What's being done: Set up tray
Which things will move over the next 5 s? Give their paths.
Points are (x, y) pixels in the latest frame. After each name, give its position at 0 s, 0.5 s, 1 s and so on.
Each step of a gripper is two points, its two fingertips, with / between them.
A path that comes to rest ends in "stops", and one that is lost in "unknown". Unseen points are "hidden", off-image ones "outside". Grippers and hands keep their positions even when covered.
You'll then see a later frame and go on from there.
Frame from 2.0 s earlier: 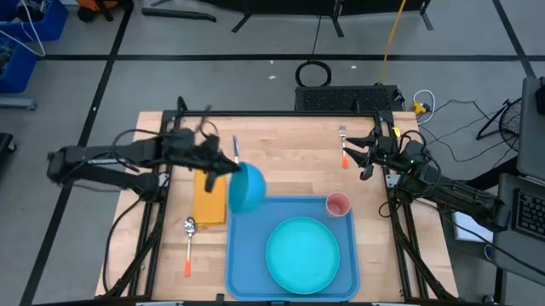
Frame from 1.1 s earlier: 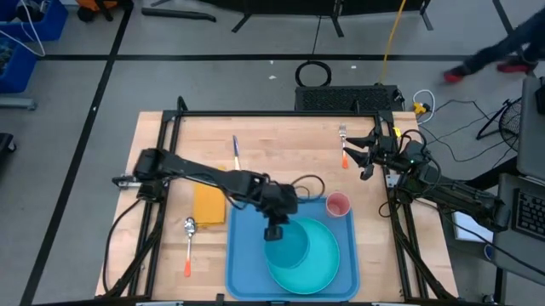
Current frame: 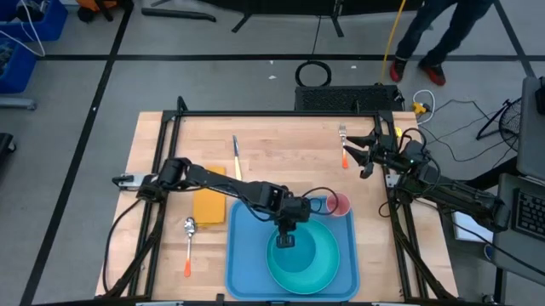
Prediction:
robot's left gripper: (295, 228)/(295, 228) (297, 232)/(297, 233) (298, 234)/(297, 236) (308, 229)/(308, 231) (306, 228)/(306, 228) (306, 233)/(306, 234) (310, 233)/(309, 235) (311, 230)/(310, 238) (312, 203)/(309, 216) (260, 168)/(262, 180) (231, 161)/(234, 171)

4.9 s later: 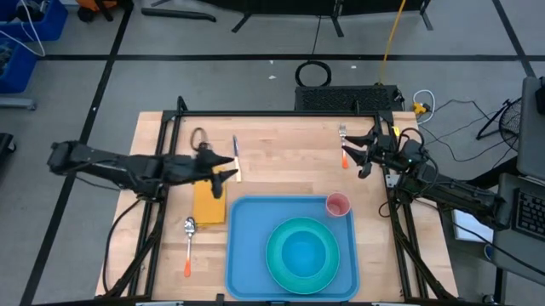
robot's left gripper: (235, 159)/(239, 169) (226, 177)/(229, 184) (220, 199)/(223, 208) (221, 216)/(225, 226) (224, 218)/(228, 228) (221, 210)/(226, 220) (222, 210)/(227, 219) (218, 215)/(223, 224) (215, 215)/(218, 220) (210, 213)/(210, 213) (223, 215)/(223, 215)

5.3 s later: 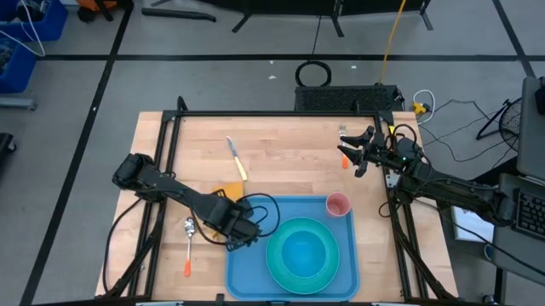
yellow folded napkin: (227, 210) (233, 223) (245, 238) (249, 247) (251, 254) (251, 254) (251, 252) stops
robot's left gripper: (228, 220)/(228, 220) (236, 231)/(236, 231) (243, 251)/(243, 251) (246, 273)/(246, 274) (257, 267)/(256, 276) (252, 241)/(251, 249) (250, 234)/(251, 237) (249, 234)/(250, 235) (244, 235)/(244, 236) (259, 226)/(260, 228) (263, 193)/(264, 195)
robot's right gripper: (339, 145)/(341, 138) (339, 145)/(341, 138) (339, 145)/(341, 137) (339, 145)/(341, 137) (339, 145)/(341, 138) (338, 155)/(338, 147) (338, 155)/(338, 147) (338, 155)/(338, 147) (338, 155)/(338, 147) (335, 148)/(337, 141) (340, 134)/(346, 129)

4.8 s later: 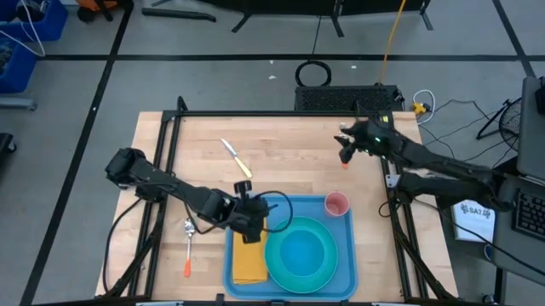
fork with orange handle: (344, 147) (344, 147) (344, 147) (344, 147) (344, 147) (336, 146) (325, 144) (315, 142) (292, 153) (277, 158) (274, 155)
robot's left gripper: (264, 206)/(264, 208) (262, 186)/(263, 188) (252, 171)/(253, 172) (252, 171)/(252, 173) (252, 172)/(252, 174) (252, 172)/(252, 174) (252, 172)/(252, 174) (252, 172)/(252, 174) (249, 159)/(250, 161) (252, 151)/(252, 152) (256, 143)/(258, 146)
robot's right gripper: (335, 136)/(340, 130) (345, 130)/(352, 126) (343, 142)/(350, 139) (338, 145)/(345, 142) (338, 143)/(345, 140) (338, 145)/(343, 143) (336, 139)/(336, 139) (313, 140)/(313, 139) (291, 151)/(291, 151) (274, 157)/(274, 157) (272, 153)/(272, 153)

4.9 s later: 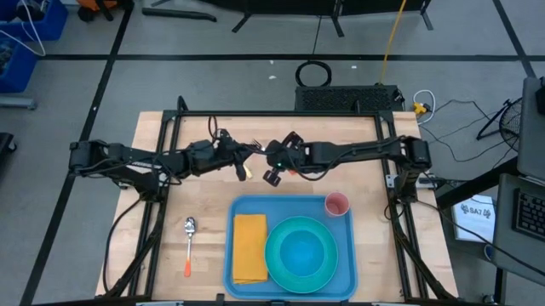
fork with orange handle: (274, 157) (272, 148) (270, 145) (268, 143) (268, 143) (268, 142) (263, 151) (251, 174) (239, 196) (232, 217) (234, 234)
robot's left gripper: (257, 145)/(257, 147) (253, 136)/(258, 145) (252, 130)/(257, 137) (250, 123)/(253, 127) (252, 126)/(254, 128) (252, 126)/(254, 129) (252, 126)/(252, 126) (251, 127)/(251, 127) (244, 167)/(244, 167) (236, 203)/(236, 203) (238, 220)/(238, 220)
robot's right gripper: (271, 155)/(271, 155) (271, 146)/(271, 146) (267, 144)/(267, 144) (263, 143)/(263, 143) (262, 140)/(262, 140) (260, 136)/(260, 136) (260, 136)/(260, 136) (263, 148)/(264, 144) (273, 146)/(275, 142) stops

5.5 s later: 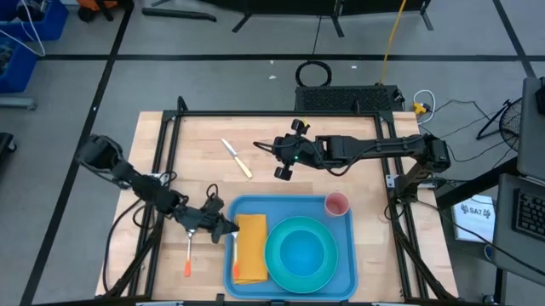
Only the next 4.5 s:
robot's left gripper: (240, 230)/(240, 230) (242, 232)/(242, 232) (241, 231)/(242, 233) (242, 227)/(244, 232) (244, 226)/(245, 233) (241, 225)/(243, 232) (238, 222)/(241, 229) (237, 218)/(240, 224) (226, 204)/(230, 210) (223, 169)/(228, 177)
robot's right gripper: (274, 147)/(276, 142) (274, 147)/(276, 142) (274, 147)/(276, 142) (274, 147)/(276, 142) (274, 147)/(276, 142) (274, 147)/(276, 142) (274, 147)/(276, 142) (274, 148)/(275, 144) (267, 151)/(268, 147) (259, 151)/(260, 147)

